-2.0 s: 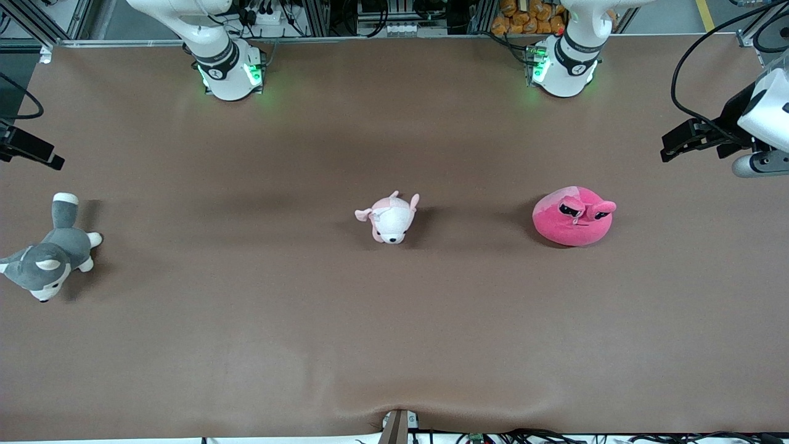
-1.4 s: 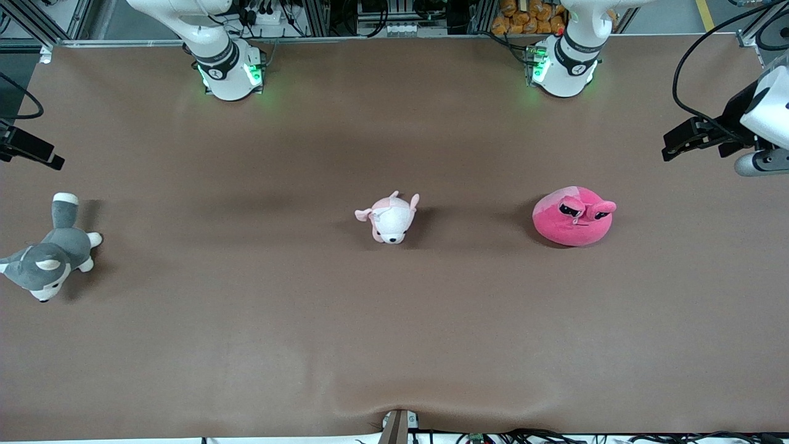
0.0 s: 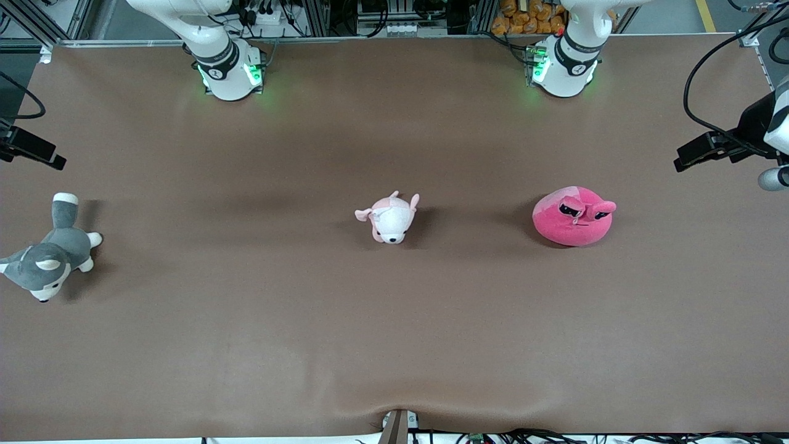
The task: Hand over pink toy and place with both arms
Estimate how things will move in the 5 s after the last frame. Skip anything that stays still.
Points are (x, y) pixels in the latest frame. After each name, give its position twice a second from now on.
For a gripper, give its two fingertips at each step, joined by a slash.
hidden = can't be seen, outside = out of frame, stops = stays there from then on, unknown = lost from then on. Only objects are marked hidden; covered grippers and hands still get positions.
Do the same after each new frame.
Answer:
bright pink plush toy: (573, 217) (573, 217) (573, 217) (573, 217) (573, 217) (573, 217) (573, 217) (573, 217) (577, 221) (566, 226) (506, 217)
robot's left gripper: (681, 170)/(732, 160) (684, 175)/(727, 154) (674, 186)/(701, 150) (641, 205)/(650, 164) (612, 214)/(615, 176) (602, 223)/(604, 187) (596, 229)/(598, 195) (594, 221)/(595, 203) (597, 219)/(597, 213) (598, 217)/(598, 212) (522, 199)/(522, 194)
robot's right gripper: (15, 157)/(62, 165) (15, 157)/(62, 165) (12, 167)/(59, 175) (5, 200)/(52, 208) outside/(45, 217) outside/(45, 218) (21, 187)/(67, 195) (26, 156)/(72, 164) stops

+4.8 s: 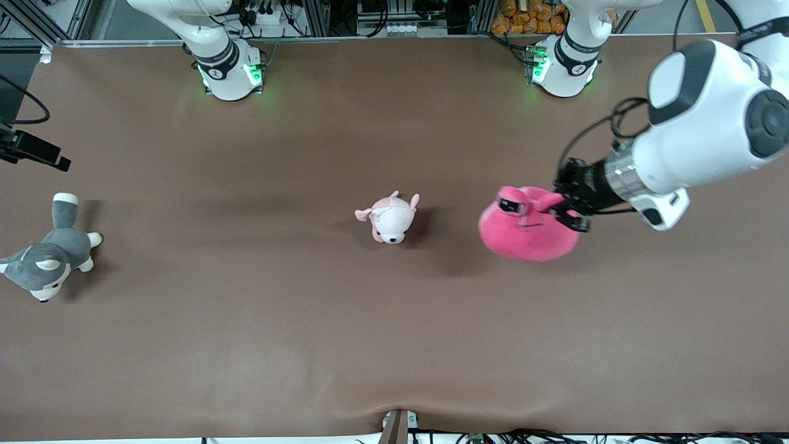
bright pink plush toy: (529, 224) (455, 200) (358, 193) (322, 186) (316, 184) (315, 185) (314, 186) (314, 186) (315, 184) (282, 199) (246, 213)
robot's left gripper: (547, 208)/(547, 203) (460, 181)/(460, 176) (362, 171)/(360, 166) (324, 161)/(322, 156) (318, 161)/(316, 156) (316, 163)/(315, 158) (315, 164)/(314, 159) (316, 164)/(314, 160) (316, 165)/(315, 160) (332, 189)/(325, 165) (427, 226)/(423, 183)
robot's right gripper: (20, 159)/(67, 166) (47, 163)/(95, 166) (68, 161)/(113, 162) (168, 160)/(209, 147) (215, 169)/(249, 141) (245, 182)/(272, 144) (270, 179)/(294, 140) (274, 183)/(295, 150) (284, 171)/(289, 164) (269, 177)/(273, 171) (225, 195)/(229, 191)

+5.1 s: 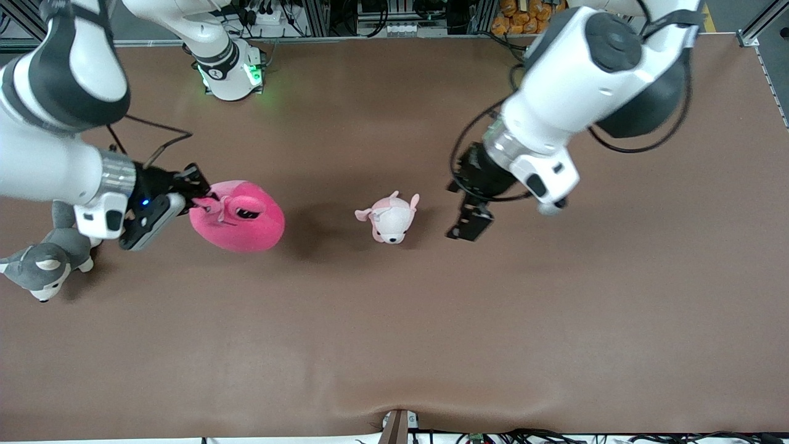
bright pink plush toy: (237, 217) (199, 232) (181, 242) (179, 246) stops
robot's left gripper: (454, 233)/(455, 190) (543, 230)/(562, 192) (595, 210)/(631, 182) (629, 201)/(673, 181) (653, 188)/(702, 172) (682, 148)/(733, 136) (672, 135)/(722, 124) (668, 135)/(718, 125) (654, 137)/(705, 128) stops
robot's right gripper: (212, 202)/(216, 198) (160, 223)/(163, 220) (158, 233)/(159, 228) (145, 235)/(148, 225) (109, 272)/(126, 238) (93, 268)/(122, 233) (81, 220)/(116, 188) (62, 191)/(106, 169) (42, 169)/(90, 161) (20, 160)/(70, 163) (29, 145)/(77, 153)

